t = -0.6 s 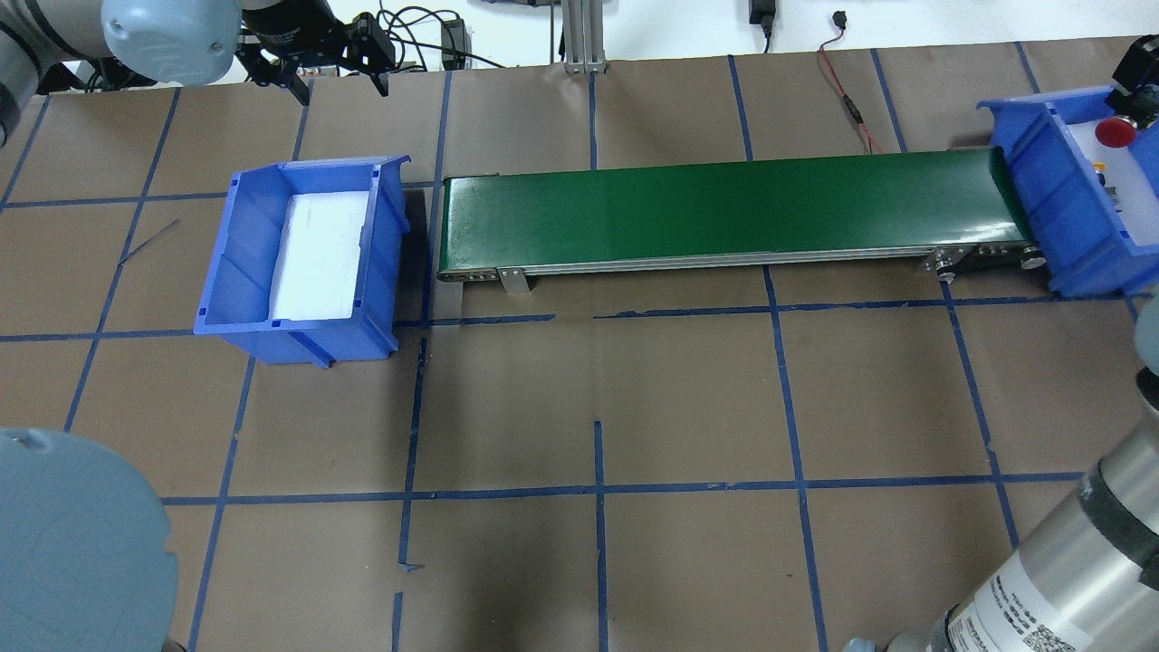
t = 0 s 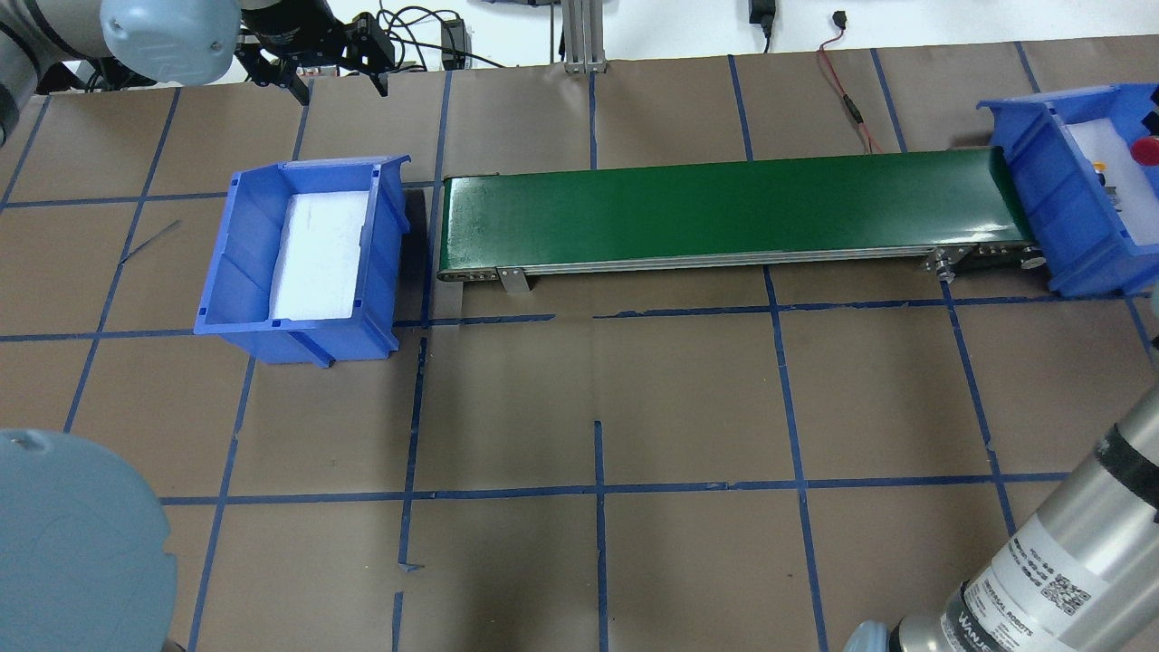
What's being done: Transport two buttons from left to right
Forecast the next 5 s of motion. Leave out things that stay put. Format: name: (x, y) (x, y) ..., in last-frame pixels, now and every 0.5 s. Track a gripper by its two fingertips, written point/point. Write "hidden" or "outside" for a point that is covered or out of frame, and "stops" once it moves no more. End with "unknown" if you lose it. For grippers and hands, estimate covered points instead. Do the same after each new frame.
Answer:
red push button: (1150, 147) (1122, 141) (1095, 136) stops
robot's left gripper: (311, 100)/(383, 91) (311, 101)/(383, 92) (310, 101)/(382, 93) (309, 101)/(381, 92) (301, 100)/(373, 91) (295, 102)/(367, 92) (295, 106)/(367, 96) (291, 106)/(363, 95) (289, 105)/(362, 95) (297, 110)/(370, 101) (280, 120)/(355, 113)
robot's right gripper: (1156, 123)/outside (1127, 121)/(1155, 111) (1089, 122)/(1116, 112) (1081, 125)/(1107, 116) (1075, 126)/(1114, 112) (1088, 94)/(1133, 76) (968, 38)/(1019, 15) (835, 35)/(898, 15) (799, 107)/(874, 86) (817, 175)/(903, 162) (828, 186)/(917, 170)

